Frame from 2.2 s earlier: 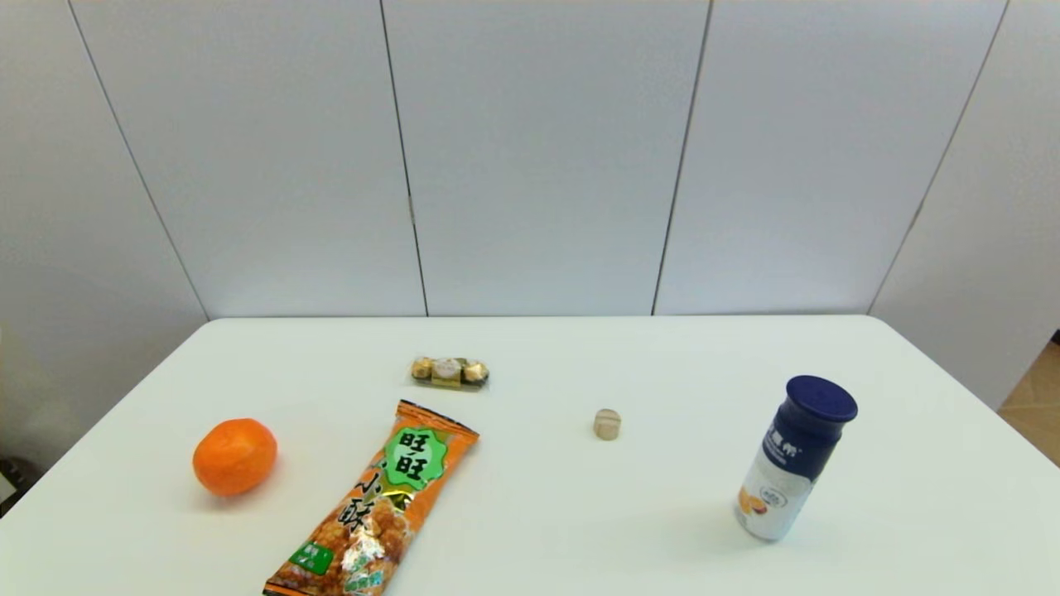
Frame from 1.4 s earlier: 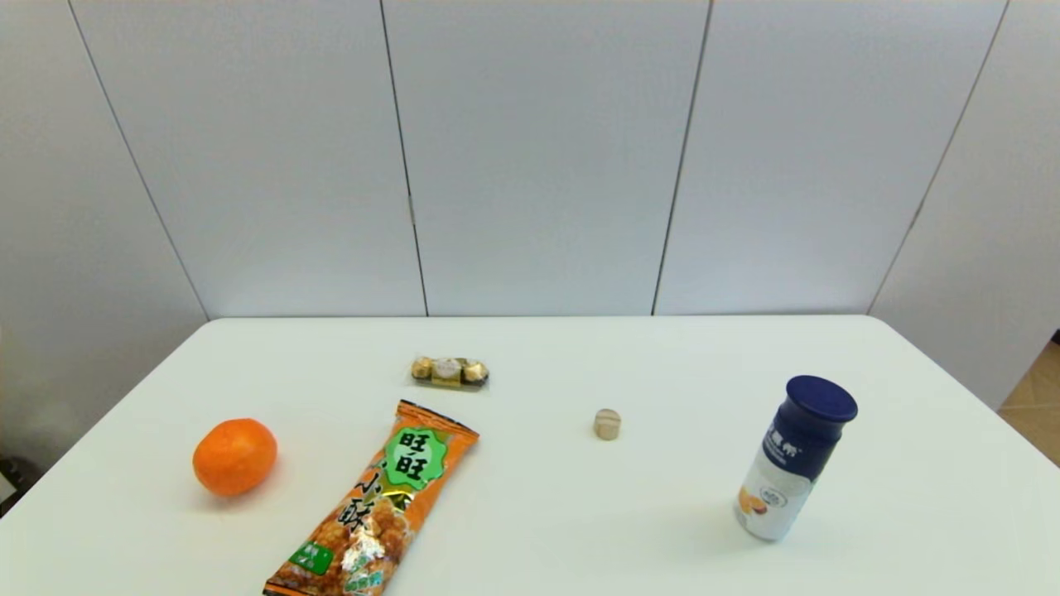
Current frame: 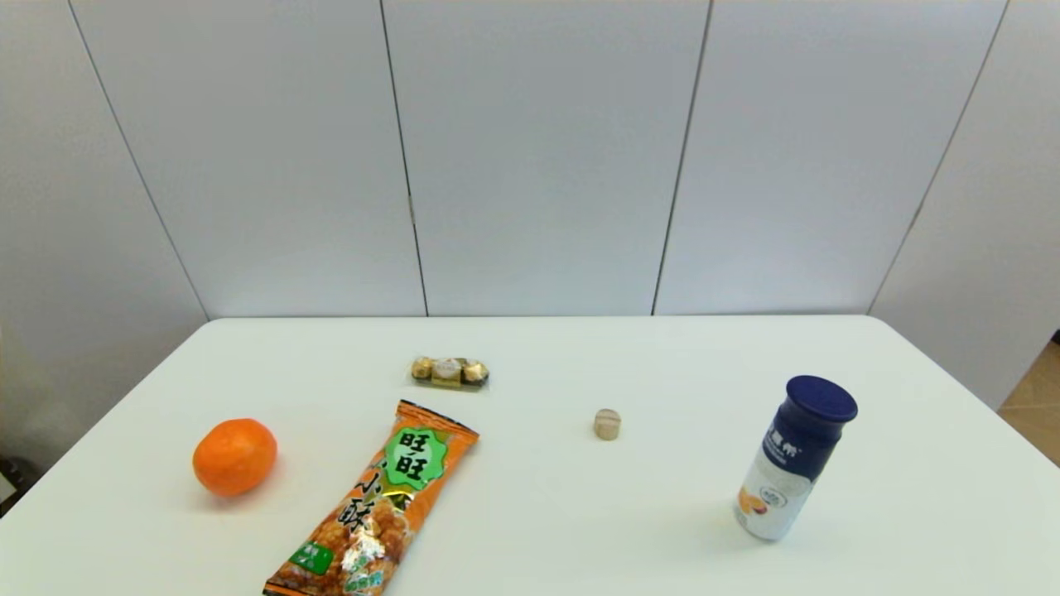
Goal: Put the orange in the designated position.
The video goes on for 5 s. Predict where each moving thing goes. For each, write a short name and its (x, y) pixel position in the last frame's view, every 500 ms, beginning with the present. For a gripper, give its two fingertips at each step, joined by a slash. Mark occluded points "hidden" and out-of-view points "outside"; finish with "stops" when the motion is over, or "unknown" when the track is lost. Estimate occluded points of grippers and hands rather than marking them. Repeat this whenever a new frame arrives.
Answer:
robot's left gripper: outside outside/(50, 594) outside/(113, 476) (118, 455)/(212, 474) (184, 441)/(266, 458) (215, 420)/(291, 434) (218, 414)/(292, 430) (219, 427)/(293, 441) (220, 443)/(293, 456) (227, 450)/(290, 461) (233, 445)/(284, 454)

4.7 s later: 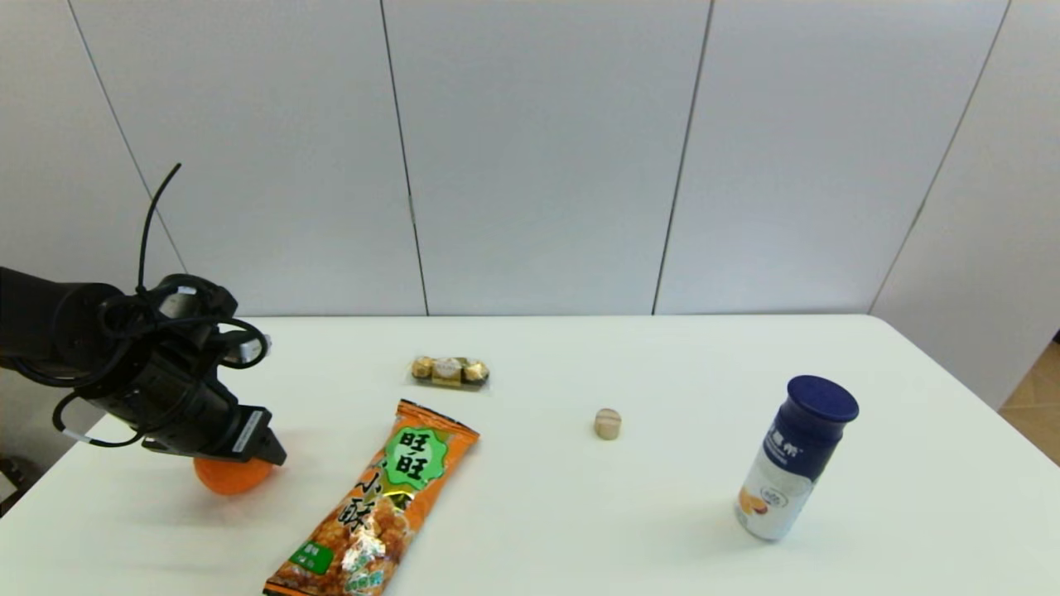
orange: (235, 457) (234, 432) (288, 401) (362, 409) (430, 422) (467, 469) (490, 504) (490, 511) (473, 496) stops
robot's left gripper: (233, 450)/(285, 460) (233, 429)/(284, 439) (291, 376)/(339, 396) (368, 360)/(408, 395) (436, 407)/(470, 451) (477, 454)/(508, 506) (493, 484)/(523, 541) (492, 490)/(521, 547) (473, 476)/(503, 528) stops

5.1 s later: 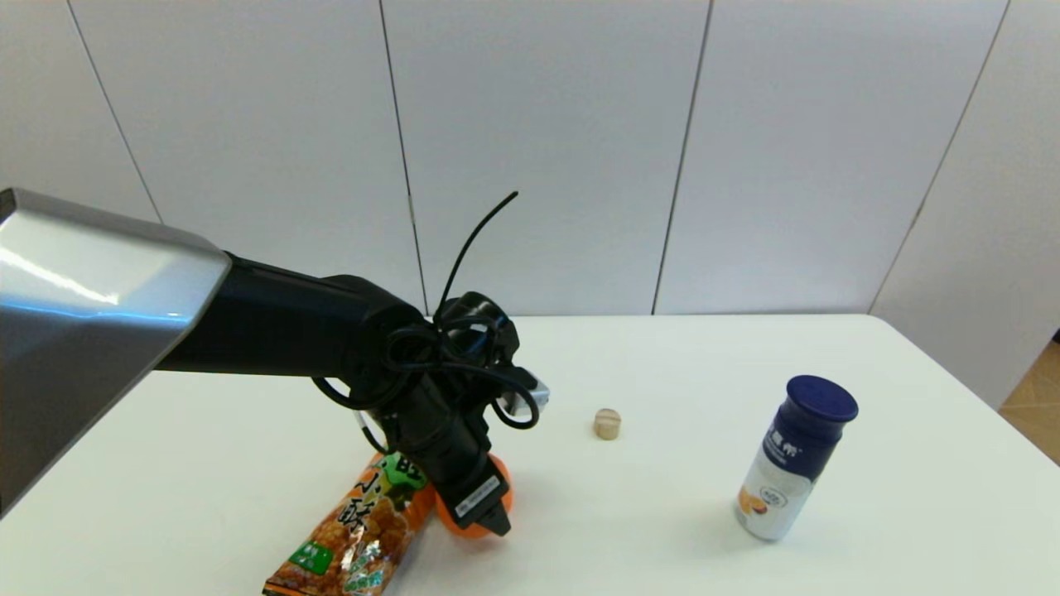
robot's left gripper: (477, 478)/(507, 530) (475, 476)/(510, 538) (476, 466)/(517, 535) (483, 423)/(529, 495) (368, 328)/(424, 401) (56, 348)/(126, 451) outside outside outside outside outside

